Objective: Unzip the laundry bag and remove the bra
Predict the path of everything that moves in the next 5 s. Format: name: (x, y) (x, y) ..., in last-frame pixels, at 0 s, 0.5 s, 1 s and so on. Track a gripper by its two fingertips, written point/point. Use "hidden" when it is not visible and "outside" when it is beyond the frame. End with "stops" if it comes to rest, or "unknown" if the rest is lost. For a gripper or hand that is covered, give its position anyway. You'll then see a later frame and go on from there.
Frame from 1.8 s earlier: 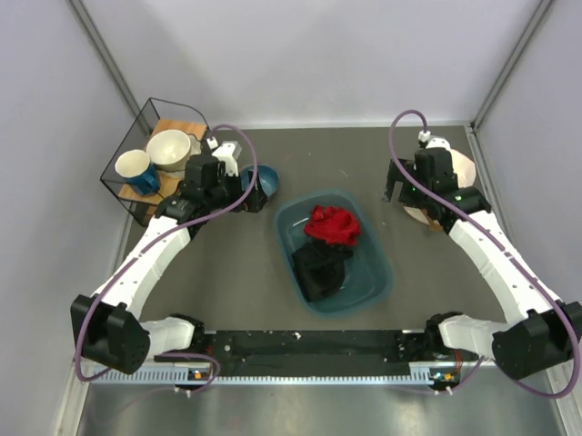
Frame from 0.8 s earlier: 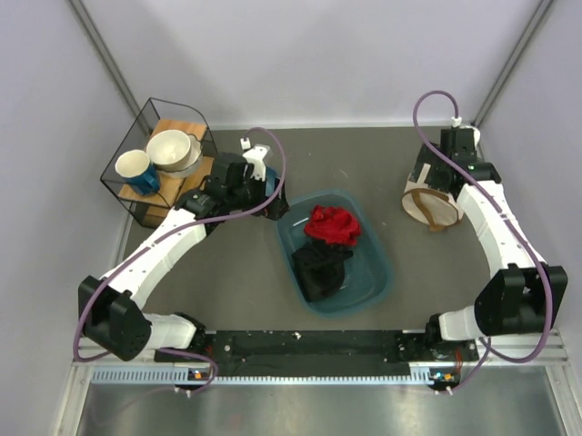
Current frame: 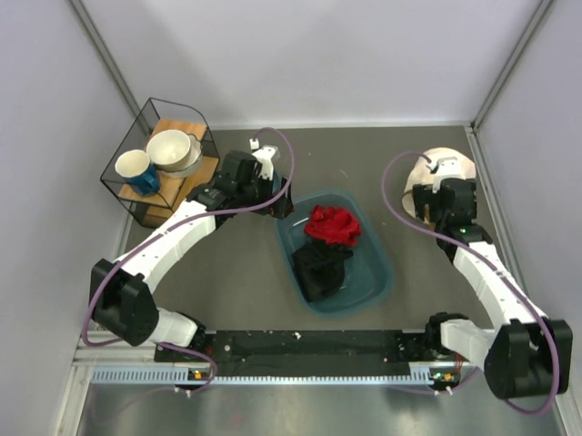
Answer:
cream laundry bag with brown trim: (438, 187) (425, 170) (404, 160) (360, 176) (361, 177) (357, 173) (354, 167) (352, 165) (352, 168) (360, 173) (372, 173)
robot's left gripper: (267, 203)/(294, 210) (268, 202)/(294, 210) (303, 192)/(322, 198) (321, 177)/(333, 180) (326, 180)/(337, 179) (337, 174)/(337, 174) (338, 162)/(338, 162) (336, 164)/(336, 164) (336, 165)/(336, 165) (317, 156)/(336, 153) (359, 189)/(371, 192)
robot's right gripper: (426, 204)/(460, 201) (435, 194)/(436, 193) (411, 162)/(411, 162) (376, 176)/(376, 176) (375, 175)/(376, 175) (369, 165)/(386, 178) (366, 179)/(384, 193) (373, 176)/(374, 177) (372, 174)/(372, 175) (377, 176)/(378, 177) (387, 167)/(388, 168)

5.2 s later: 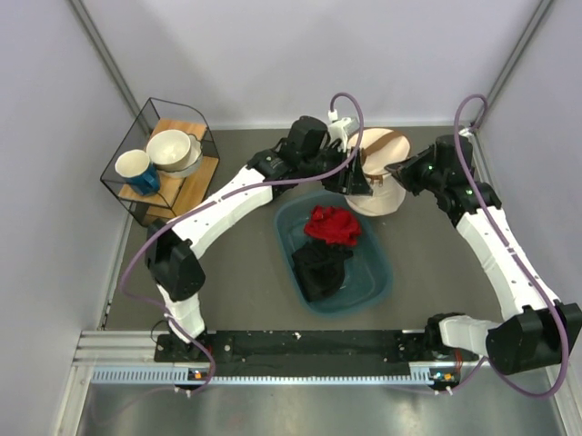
cream laundry bag with brown trim: (377, 172) (378, 173) (380, 173) (381, 170) (381, 172) (377, 173) (371, 174) (384, 174) (390, 185) stops
robot's left gripper: (361, 190)/(372, 192) (369, 183)/(379, 184) (374, 181)/(375, 181) (373, 178)/(379, 178) (371, 180)/(377, 180) (371, 177)/(371, 177) (338, 160)/(338, 160) (362, 154)/(362, 154) (378, 171)/(378, 171) stops
robot's right gripper: (389, 167)/(389, 168) (389, 167)/(390, 167) (390, 166)/(390, 166) (391, 163)/(391, 164) (390, 166)/(390, 166) (388, 164)/(389, 165) (387, 166)/(387, 167) (397, 130)/(407, 139) (406, 170)/(428, 191) (420, 161)/(437, 188) (391, 171)/(398, 198)

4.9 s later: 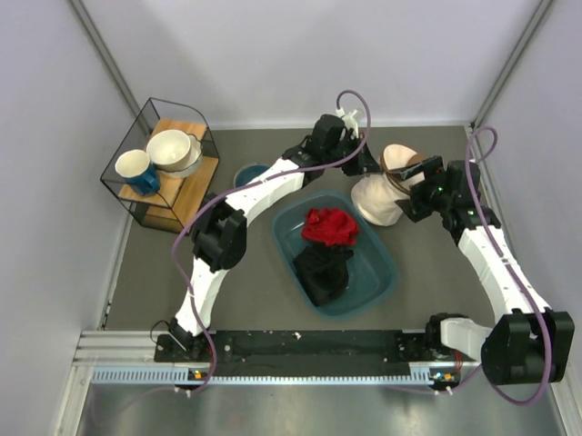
cream laundry bag with brown trim: (390, 184) (392, 181) (396, 170) (379, 179) (379, 185) (384, 181) (383, 178) (383, 181) (387, 186) (390, 186) (393, 183)
robot's left gripper: (382, 171)/(382, 171) (381, 175)/(381, 175) (376, 178)/(376, 178) (371, 178)/(371, 178) (380, 186)/(380, 186) (380, 190)/(380, 190) (365, 174)/(365, 174) (368, 179)/(368, 179) (378, 188)/(378, 188) (387, 194)/(387, 194) (374, 185)/(374, 185)
robot's right gripper: (390, 172)/(398, 200) (402, 176)/(403, 181) (412, 169)/(412, 170) (403, 154)/(418, 171) (404, 171)/(417, 196) (386, 178)/(387, 178) (403, 168)/(404, 169) (408, 161)/(424, 184) (394, 180)/(405, 208) (399, 182)/(399, 183) (404, 173)/(404, 175)

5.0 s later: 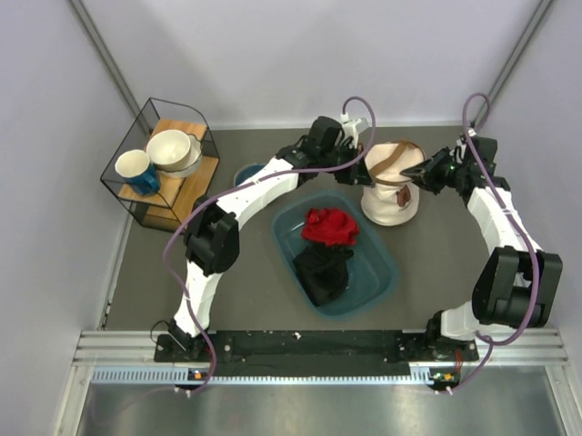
cream laundry bag with brown trim: (393, 183) (387, 184) (379, 183) (387, 187) (391, 188) (395, 187) (394, 186) (399, 187) (403, 188) stops
robot's left gripper: (373, 184)/(373, 184) (357, 175)/(357, 175) (366, 178)/(366, 178) (381, 189)/(381, 189) (386, 194)/(386, 194) (371, 186)/(371, 186) (369, 186)/(369, 186) (345, 163)/(362, 164) (352, 169)/(369, 171) (355, 170)/(372, 174) (359, 171)/(376, 175)
robot's right gripper: (404, 173)/(404, 175) (401, 177)/(402, 179) (402, 164)/(420, 185) (396, 181)/(409, 207) (397, 183)/(398, 184) (404, 182)/(404, 183) (402, 181)/(403, 182) (407, 183)/(408, 184) (407, 165)/(424, 186) (423, 174)/(441, 189) (439, 182)/(439, 182)

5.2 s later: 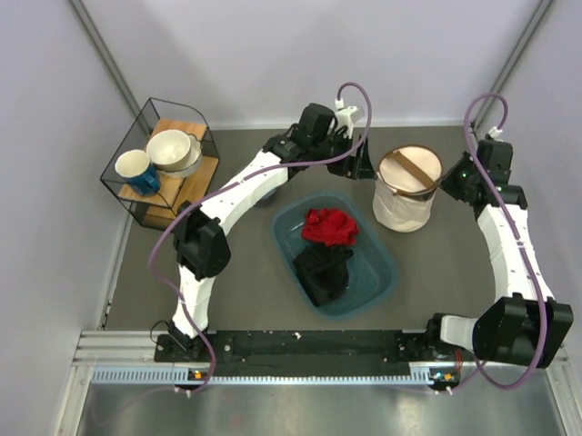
cream laundry bag with brown trim: (406, 188) (404, 184) (398, 185) (392, 190) (387, 196) (388, 193) (388, 195) (387, 199) (387, 199) (393, 198) (405, 198)
pink bra: hidden hidden hidden hidden hidden hidden hidden (387, 196) (387, 197) (389, 190) (393, 175)
robot's left gripper: (359, 173)/(376, 177) (366, 162)/(383, 166) (367, 133)/(388, 131) (371, 149)/(395, 148) (382, 156)/(382, 156) (381, 163)/(381, 163) (385, 166)/(385, 166) (373, 173)/(373, 173) (373, 173)/(373, 173) (374, 173)/(374, 173) (373, 179)/(373, 179)
robot's right gripper: (439, 181)/(439, 181) (423, 161)/(423, 161) (405, 166)/(405, 166) (389, 168)/(389, 168) (383, 171)/(386, 171) (419, 167)/(426, 170) (395, 181)/(399, 184) (391, 196)/(401, 202) (385, 175)/(402, 185) (388, 190)/(388, 190) (396, 153)/(397, 153)

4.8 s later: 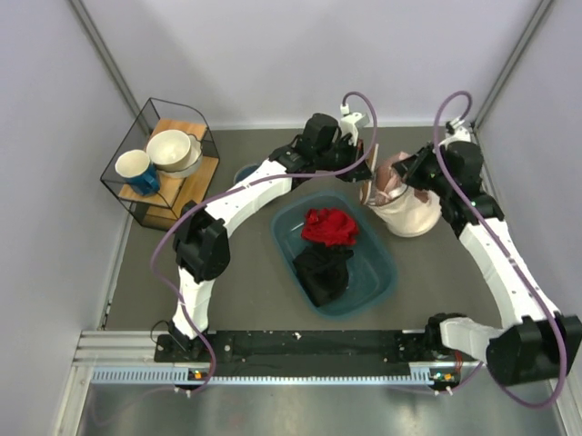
cream laundry bag with brown trim: (402, 196) (409, 200) (404, 198) (403, 198) (403, 197) (403, 197) (403, 195) (404, 195) (405, 196) (404, 182) (396, 174)
pink bra: (393, 178) (394, 170) (390, 178) (389, 180) (389, 179) (389, 179) (390, 177) (390, 165) (391, 154) (386, 193) (341, 239)
robot's left gripper: (373, 177)/(373, 177) (374, 178)/(374, 178) (375, 177)/(375, 177) (375, 176)/(375, 176) (376, 177)/(376, 177) (377, 177)/(377, 177) (377, 173)/(377, 173) (376, 174)/(376, 174) (375, 173)/(375, 173) (379, 151)/(379, 151) (375, 149)/(375, 149)
robot's right gripper: (394, 165)/(394, 165) (397, 151)/(398, 151) (389, 174)/(389, 174) (383, 165)/(403, 172) (392, 177)/(403, 181) (378, 178)/(393, 185) (391, 179)/(391, 179) (398, 139)/(399, 139) (406, 117)/(406, 117) (394, 140)/(394, 140) (331, 217)/(331, 217)

